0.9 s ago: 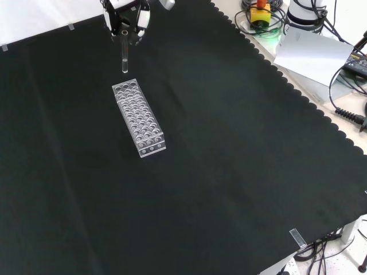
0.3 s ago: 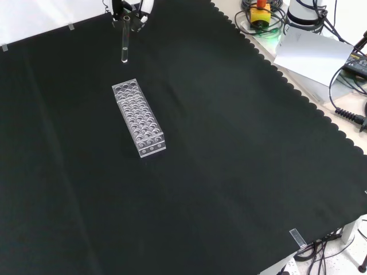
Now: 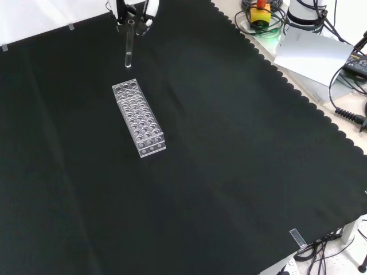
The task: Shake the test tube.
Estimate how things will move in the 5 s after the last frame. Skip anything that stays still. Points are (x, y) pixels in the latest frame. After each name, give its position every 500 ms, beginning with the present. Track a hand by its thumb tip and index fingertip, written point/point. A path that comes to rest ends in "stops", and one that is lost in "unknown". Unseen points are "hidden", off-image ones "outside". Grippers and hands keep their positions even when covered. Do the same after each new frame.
clear glass test tube: (130, 44) (140, 55) (149, 59) (138, 39) (128, 18) (129, 22) (140, 43) (146, 54) (136, 39) (126, 18) (126, 13)
five-fingered robot hand: (137, 31)/(125, 29) (149, 41)/(136, 39) (158, 44)/(145, 42) (145, 26)/(134, 23) (134, 8)/(123, 4) (135, 11)/(124, 8) (146, 29)/(134, 26) (154, 39)/(142, 36) (143, 26)/(131, 23) (132, 9)/(120, 8) (131, 6)/(119, 6)

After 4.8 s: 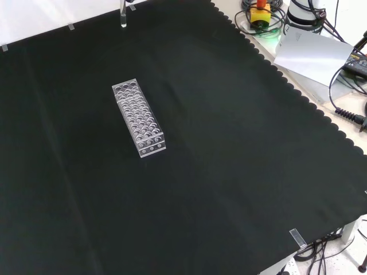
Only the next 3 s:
clear glass test tube: (123, 6) (129, 24) (135, 43) (138, 55) (128, 37) (119, 14) (120, 9)
five-fingered robot hand: (128, 0)/(117, 0) (135, 16)/(123, 15) (141, 32)/(129, 29) (144, 41)/(132, 38) (134, 25)/(122, 22) (125, 3)/(114, 0) (126, 0)/(114, 0)

